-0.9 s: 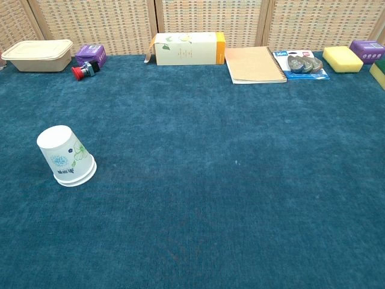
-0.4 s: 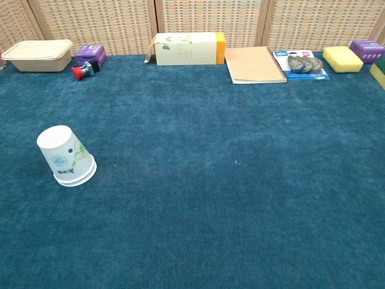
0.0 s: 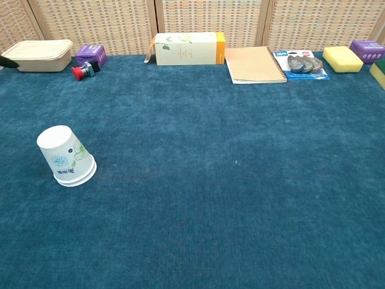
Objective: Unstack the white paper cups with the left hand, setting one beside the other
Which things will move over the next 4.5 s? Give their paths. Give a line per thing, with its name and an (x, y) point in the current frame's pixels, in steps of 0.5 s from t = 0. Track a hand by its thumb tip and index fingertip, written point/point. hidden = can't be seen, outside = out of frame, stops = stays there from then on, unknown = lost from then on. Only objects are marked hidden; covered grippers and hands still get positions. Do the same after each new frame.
white paper cup with green flower: (66, 155) (66, 155) (66, 155) (66, 155) (63, 151) (32, 119) (8, 117) (13, 144) (26, 151) (28, 153)
left robot hand: (0, 148)/(19, 66) (21, 156)/(56, 102) (37, 153)/(69, 110) (47, 155)/(71, 126) (46, 150)/(67, 125) (15, 116)/(28, 87) outside (0, 144)/(13, 120) (4, 147)/(26, 110) outside

